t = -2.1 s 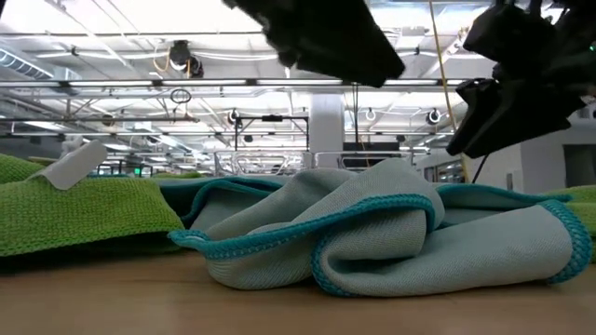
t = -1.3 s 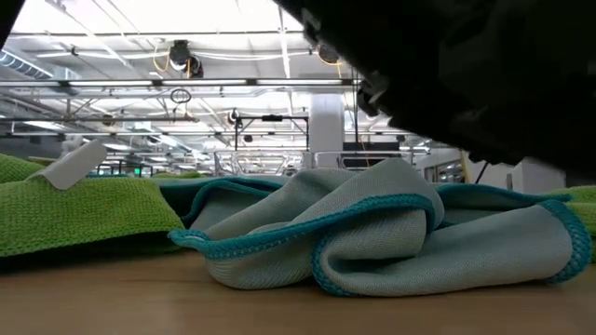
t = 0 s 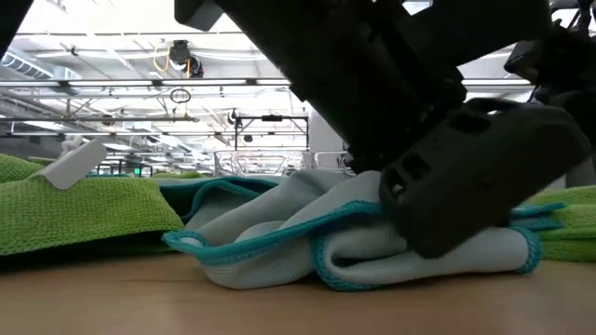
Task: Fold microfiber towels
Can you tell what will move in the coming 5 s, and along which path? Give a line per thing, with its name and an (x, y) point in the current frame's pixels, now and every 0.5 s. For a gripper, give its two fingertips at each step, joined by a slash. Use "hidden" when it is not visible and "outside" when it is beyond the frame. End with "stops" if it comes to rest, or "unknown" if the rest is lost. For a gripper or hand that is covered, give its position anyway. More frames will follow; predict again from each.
light blue towel with teal trim: (321, 203) (323, 203) (327, 202) (332, 200) (336, 198) (339, 196) (344, 191) (348, 186) stops
robot's left gripper: (479, 216)/(504, 241) (508, 215)/(510, 217) (518, 194)/(519, 195) (506, 201)/(511, 204) (502, 200)/(518, 207) (506, 167)/(508, 167) (489, 143)/(490, 143) (480, 144)/(481, 144) (477, 143)/(478, 143) (474, 142)/(476, 142) (465, 127)/(515, 124)
robot's right gripper: (505, 168)/(489, 168) (506, 168)/(490, 169) (538, 145)/(511, 157) outside outside outside (584, 191)/(556, 195) (549, 158)/(492, 163) (510, 157)/(485, 160) (492, 157)/(485, 158) (476, 156)/(475, 156)

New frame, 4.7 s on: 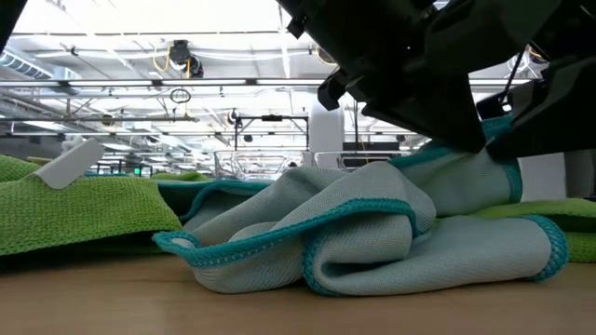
light blue towel with teal trim: (348, 186) (348, 186) (349, 182) (358, 162) (363, 150) (362, 149) (361, 147) (351, 140) (322, 111) (359, 84) (374, 82)
robot's left gripper: (474, 141)/(476, 141) (454, 149)/(517, 151) (461, 162)/(470, 164) (449, 84)/(450, 84) (439, 73)/(440, 73) (437, 73)/(437, 73) (436, 73)/(437, 73) (425, 61)/(426, 61) outside outside outside
robot's right gripper: (483, 157)/(482, 157) (475, 149)/(475, 149) (479, 149)/(478, 149) (507, 162)/(475, 154) (499, 198)/(467, 176) (496, 205)/(464, 185) (464, 217)/(443, 197) (456, 186)/(454, 184) (436, 57)/(436, 57) outside outside

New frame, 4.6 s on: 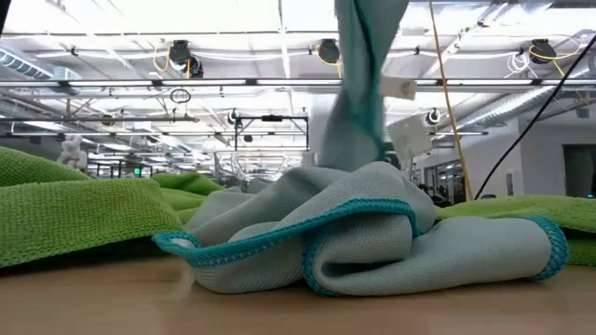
light blue towel with teal trim: (367, 79) (376, 82) (386, 85) (395, 88) (416, 95) (438, 102) (424, 130) (410, 158) (408, 167) (409, 174) (410, 180)
robot's left gripper: outside outside outside outside outside outside (340, 62)/(341, 61) (337, 125)/(338, 125) (330, 140)/(330, 140) (316, 141)/(334, 140) (320, 81)/(334, 72)
robot's right gripper: outside outside outside outside outside outside (499, 102)/(498, 102) (467, 142)/(467, 142) (452, 150)/(452, 150) (442, 146)/(436, 146) (531, 117)/(499, 126)

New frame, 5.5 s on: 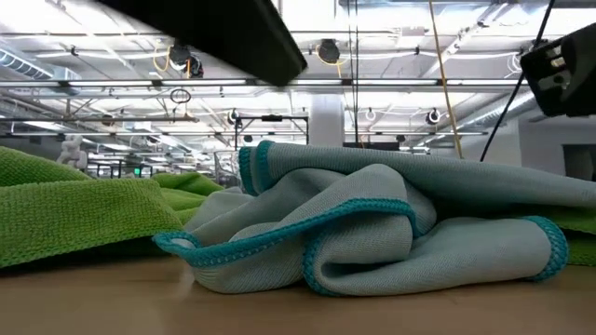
light blue towel with teal trim: (410, 180) (410, 180) (409, 175) (407, 171) (405, 170) (403, 168) (402, 168) (401, 169) (401, 169) (404, 168) (409, 167)
robot's left gripper: (304, 73)/(293, 84) (301, 139)/(292, 177) (288, 173)/(286, 181) (281, 180)/(280, 182) (287, 148)/(281, 161) (282, 155)/(281, 157) (292, 130)/(292, 130) (287, 133)/(287, 133) (289, 135)/(289, 135) (298, 109)/(298, 109) (324, 117)/(325, 118)
robot's right gripper: outside/(574, 111) outside/(568, 143) outside/(566, 138) outside/(579, 135) outside/(573, 136) outside/(569, 139) outside/(524, 157) (545, 182)/(495, 154) (524, 171)/(508, 162) (530, 84)/(529, 84) (476, 111)/(475, 111)

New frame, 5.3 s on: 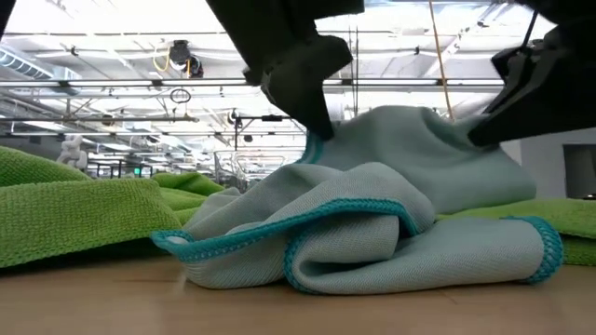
light blue towel with teal trim: (412, 166) (412, 175) (413, 190) (413, 196) (413, 196) (413, 196) (413, 196) (412, 196) (409, 196) (401, 190) (393, 181)
robot's left gripper: (328, 134)/(329, 135) (330, 143)/(331, 145) (327, 135)/(338, 144) (370, 110)/(384, 114) (366, 104)/(373, 119) (381, 141)/(386, 164) (351, 180)/(351, 215) (349, 178)/(353, 211) (347, 194)/(346, 227) (338, 213)/(337, 218) (340, 168)/(341, 169)
robot's right gripper: (466, 142)/(466, 141) (452, 161)/(451, 160) (457, 169)/(451, 162) (513, 165)/(493, 155) (531, 151)/(502, 142) (529, 136)/(497, 131) (525, 158)/(496, 150) (535, 157)/(501, 152) (538, 157)/(503, 152) (543, 153)/(506, 150) (480, 124)/(455, 121)

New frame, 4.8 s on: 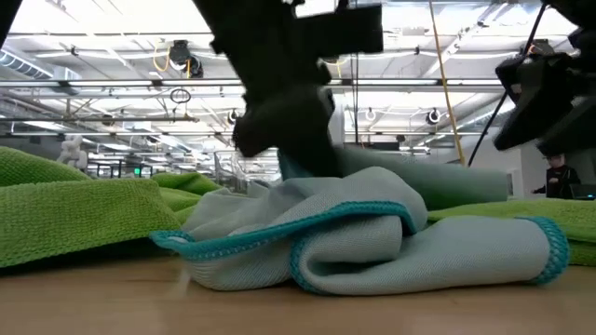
light blue towel with teal trim: (391, 182) (396, 179) (398, 180) (396, 180) (395, 168) (394, 124) (386, 63) (379, 38) (367, 26) (363, 13) (363, 10)
robot's left gripper: (337, 175)/(337, 177) (345, 170)/(346, 170) (346, 171)/(346, 172) (347, 172)/(347, 172) (342, 160)/(344, 164) (281, 65)/(292, 74) (247, 53)/(264, 67) (265, 22)/(280, 31) outside outside outside
robot's right gripper: (531, 150)/(495, 145) (425, 148)/(409, 141) (373, 179)/(374, 165) (375, 205)/(373, 189) (373, 201)/(373, 199) (380, 126)/(380, 125) (379, 53)/(380, 53) (370, 38)/(370, 38) (358, 23)/(358, 23) (357, 5)/(357, 6) (357, 1)/(357, 2)

